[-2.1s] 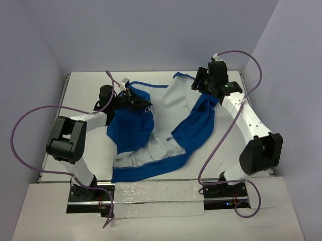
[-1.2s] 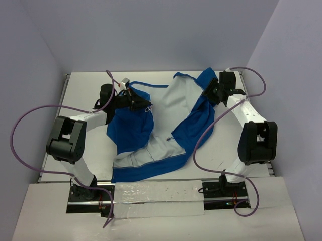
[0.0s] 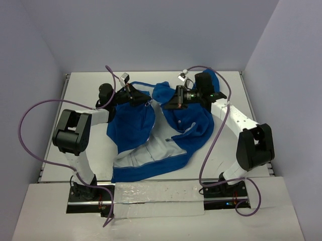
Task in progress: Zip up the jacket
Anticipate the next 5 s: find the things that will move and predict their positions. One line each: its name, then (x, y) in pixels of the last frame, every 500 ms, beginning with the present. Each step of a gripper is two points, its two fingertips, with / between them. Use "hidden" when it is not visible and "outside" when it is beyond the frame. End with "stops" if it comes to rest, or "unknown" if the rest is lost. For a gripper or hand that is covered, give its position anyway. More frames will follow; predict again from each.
robot's right gripper: (164, 108)/(164, 108) (158, 108)/(158, 108) (159, 109)/(159, 109) (157, 107)/(157, 107) (156, 106)/(156, 106) (154, 106)/(154, 106) stops

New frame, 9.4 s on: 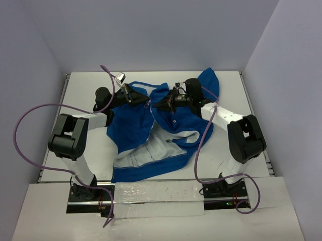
robot's left gripper: (149, 98)/(149, 98) (149, 98)/(149, 98) (149, 98)/(149, 98) (149, 99)/(149, 99) (149, 100)/(149, 100) (149, 99)/(149, 99) (149, 100)/(149, 100) (149, 100)/(149, 100) (149, 100)/(149, 100) (148, 107)/(150, 101) (145, 102)/(148, 99)
robot's right gripper: (153, 107)/(153, 107) (153, 106)/(153, 106) (153, 107)/(153, 107) (153, 106)/(153, 106) (153, 106)/(153, 106) (154, 105)/(154, 105) (153, 103)/(153, 103) (153, 102)/(153, 102) (153, 100)/(153, 100) (154, 99)/(154, 99) (153, 97)/(153, 97)

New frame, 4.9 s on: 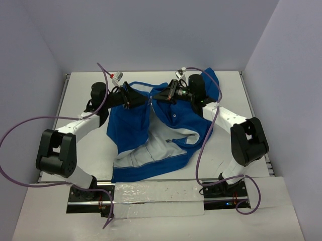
robot's left gripper: (145, 102)/(148, 98) (147, 103)/(149, 102) (149, 101)/(150, 100) (149, 103)/(150, 101) (149, 102)/(150, 101) (149, 104)/(149, 104) (149, 104)/(149, 104) (150, 104)/(150, 104) (151, 103)/(151, 103) stops

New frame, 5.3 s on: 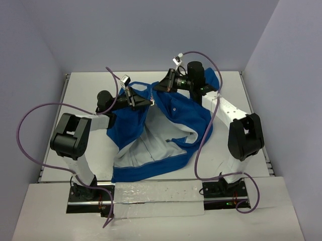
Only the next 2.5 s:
blue jacket with grey lining: (161, 127) (162, 122) (163, 114) (165, 103) (168, 98) (171, 97)
robot's left gripper: (152, 102)/(152, 102) (154, 109)/(154, 109) (159, 126)/(159, 126) (152, 147)/(152, 147) (142, 163)/(142, 163) (138, 114)/(141, 113)
robot's right gripper: (154, 88)/(154, 88) (158, 71)/(158, 71) (167, 48)/(167, 48) (181, 32)/(181, 32) (189, 31)/(189, 31) (199, 50)/(211, 58)

